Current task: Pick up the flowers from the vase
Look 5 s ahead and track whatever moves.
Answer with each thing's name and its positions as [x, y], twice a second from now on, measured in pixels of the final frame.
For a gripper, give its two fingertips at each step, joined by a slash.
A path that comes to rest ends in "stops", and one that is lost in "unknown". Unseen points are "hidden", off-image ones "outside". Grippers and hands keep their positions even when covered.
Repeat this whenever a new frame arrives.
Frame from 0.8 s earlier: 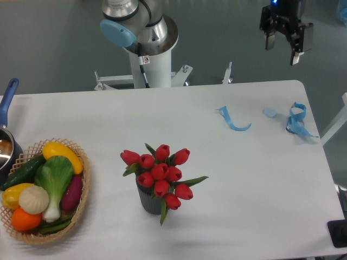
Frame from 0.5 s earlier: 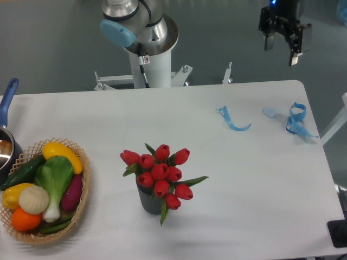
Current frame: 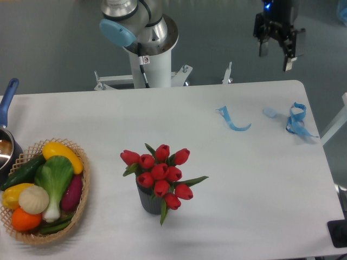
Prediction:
red tulip bouquet: [161, 177] [161, 177] [161, 177] [161, 177] [161, 177] [161, 177] [161, 177] [161, 177] [158, 178] [156, 177] [152, 164]
gripper: [285, 70]/[262, 56] [269, 81]/[244, 69] [238, 100]/[209, 87] [208, 127]/[180, 109] [183, 155]/[155, 134] [179, 164]/[152, 143] [181, 173]/[155, 151] [174, 182]/[148, 159] [166, 182]/[151, 169] [163, 180]/[152, 170] [159, 169]/[147, 159]

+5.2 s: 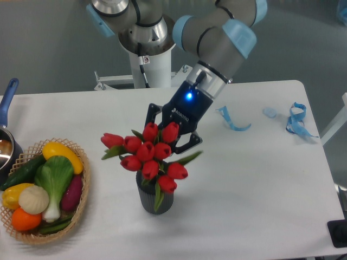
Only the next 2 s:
red tulip bouquet: [149, 157] [153, 145] [171, 120] [230, 110] [277, 121]
gripper: [157, 163]/[144, 152] [162, 150]/[147, 139] [177, 131]/[158, 119] [227, 122]/[208, 112] [272, 130]/[253, 123]

